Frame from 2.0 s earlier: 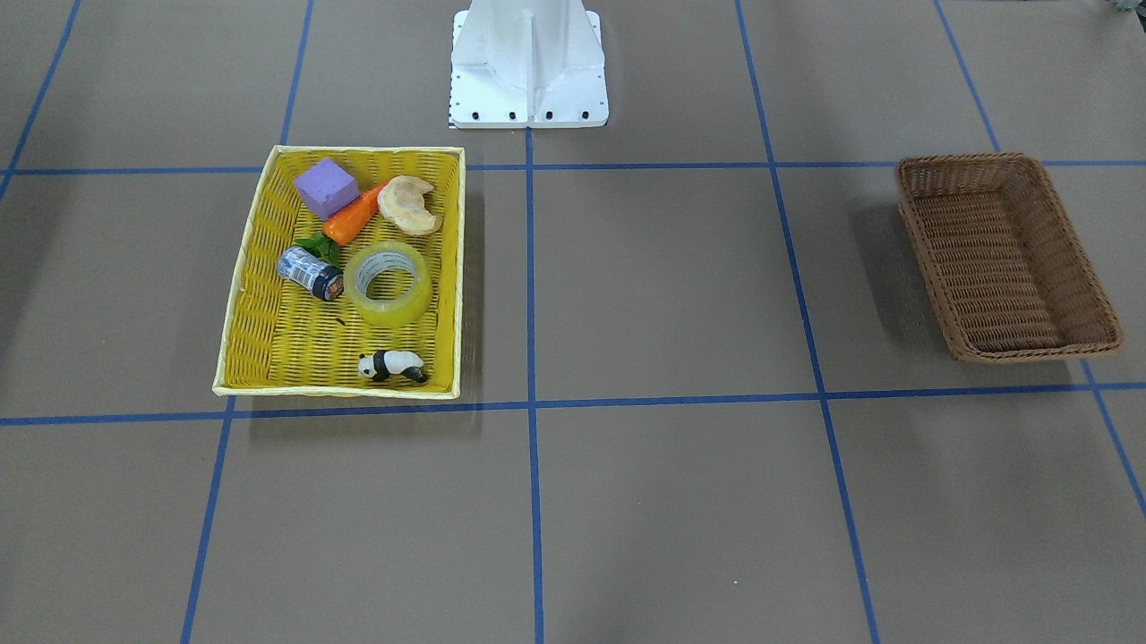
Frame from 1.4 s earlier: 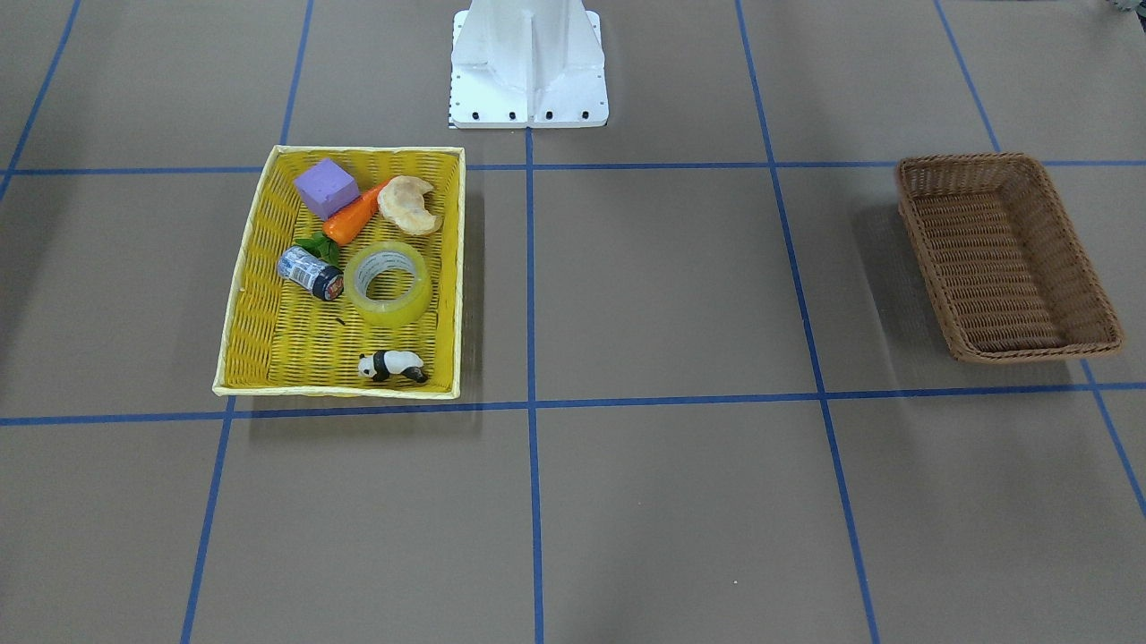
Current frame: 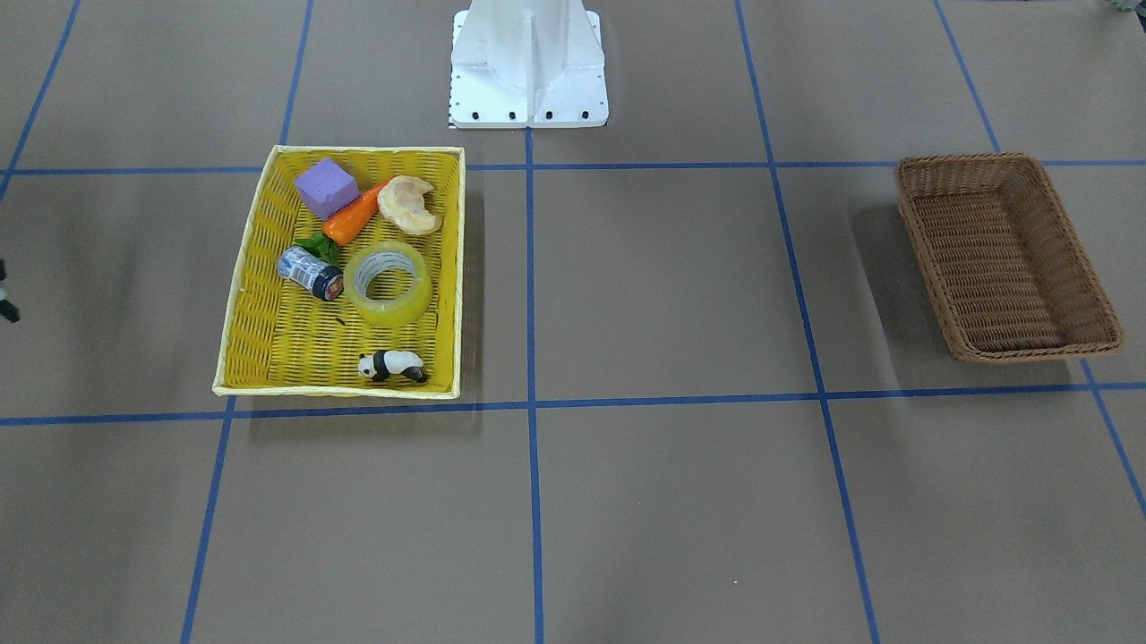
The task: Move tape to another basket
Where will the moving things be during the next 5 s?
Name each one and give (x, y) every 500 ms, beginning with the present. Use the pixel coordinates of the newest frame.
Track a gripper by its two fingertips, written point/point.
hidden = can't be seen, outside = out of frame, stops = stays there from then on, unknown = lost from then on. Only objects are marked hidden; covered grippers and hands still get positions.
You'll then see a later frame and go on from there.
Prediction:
yellow tape roll: (389, 284) (389, 284) (389, 284) (389, 284) (388, 283) (387, 279) (386, 275) (407, 264) (451, 246) (495, 228) (545, 207)
robot's right gripper: (3, 322)/outside (223, 281)/(154, 323) (336, 273)/(275, 305) (393, 266)/(336, 295) (384, 273)/(336, 301) (376, 283)/(333, 308) (365, 288)/(348, 298) (349, 285)/(336, 294) (345, 273)/(330, 282) (425, 253)/(409, 262) (536, 219)/(520, 226)

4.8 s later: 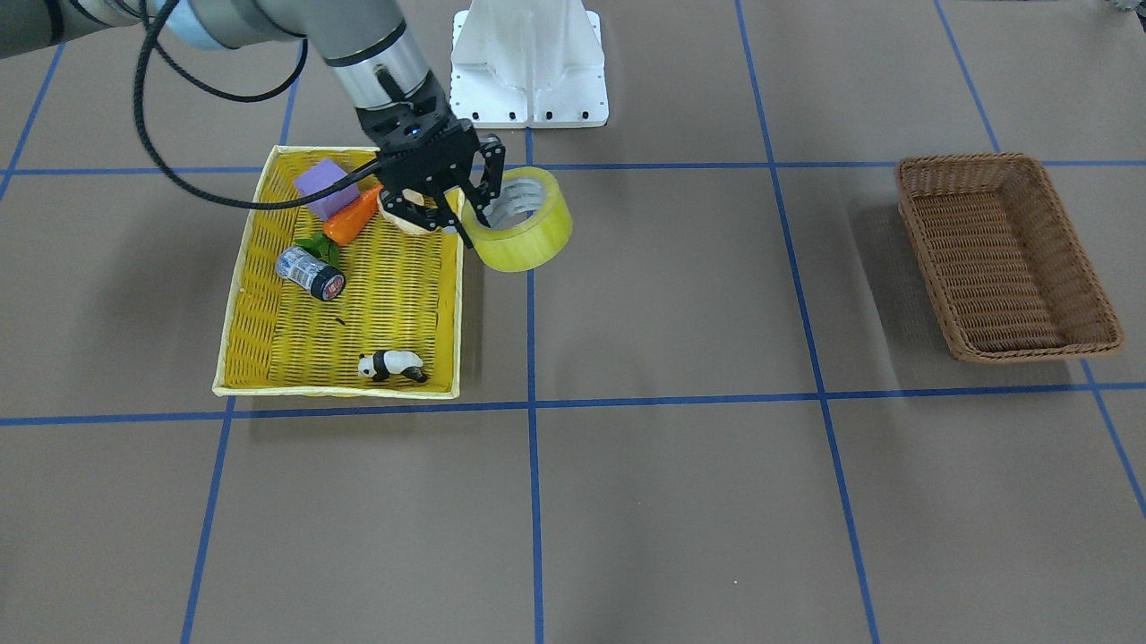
yellow tape roll: (518, 218) (575, 194) (633, 170) (679, 156) (679, 185) (679, 213) (688, 263) (697, 295) (705, 273) (713, 252) (715, 251)
robot's left gripper: outside outside/(1127, 301) (1054, 297)/(1007, 255) (927, 265)/(886, 205) (834, 234)/(801, 168) (817, 232)/(784, 166) (791, 255)/(758, 188) (776, 260)/(741, 192) (781, 283)/(743, 218) (776, 292)/(738, 228) (757, 287)/(724, 230)
robot's right gripper: (486, 236)/(470, 244) (574, 199)/(559, 206) (622, 172)/(607, 179) (657, 166)/(642, 172) (668, 171)/(653, 179) (647, 225)/(630, 232) (645, 303)/(627, 308) (665, 308)/(647, 315) (672, 281)/(656, 288) (680, 267)/(664, 275) (682, 266)/(666, 273)

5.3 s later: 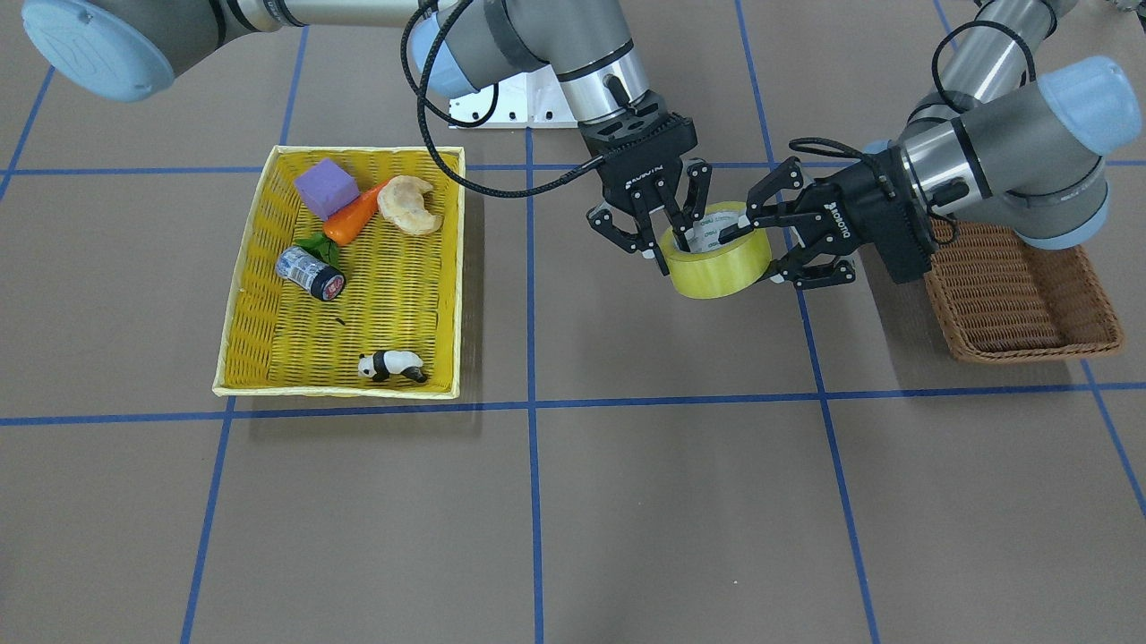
yellow tape roll: (716, 250) (718, 252) (792, 249) (876, 246) (960, 242) (996, 240) (1019, 238) (1006, 241) (987, 245) (969, 249) (969, 252)
robot's left gripper: (743, 278)/(721, 241) (744, 279)/(723, 242) (760, 282)/(738, 247) (857, 295)/(834, 266) (988, 267)/(970, 246) (1030, 246)/(1017, 235) (1037, 252)/(1024, 245) (1040, 256)/(1027, 247) (1055, 257)/(1031, 238) (1074, 273)/(1048, 251) outside/(1131, 277)
robot's right gripper: (686, 264)/(667, 273) (691, 232)/(626, 268) (631, 235)/(557, 277) (400, 396)/(308, 429) (185, 459)/(83, 497) (15, 434)/outside outside outside stops

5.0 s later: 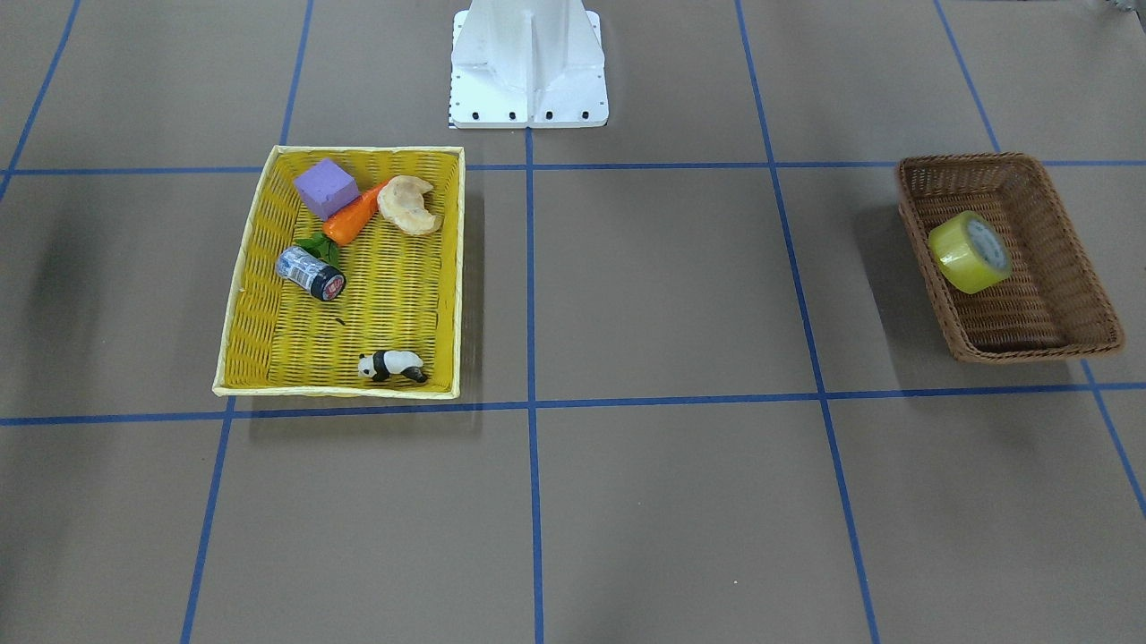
robot's left gripper: outside/(1136, 280) outside outside outside outside outside stops

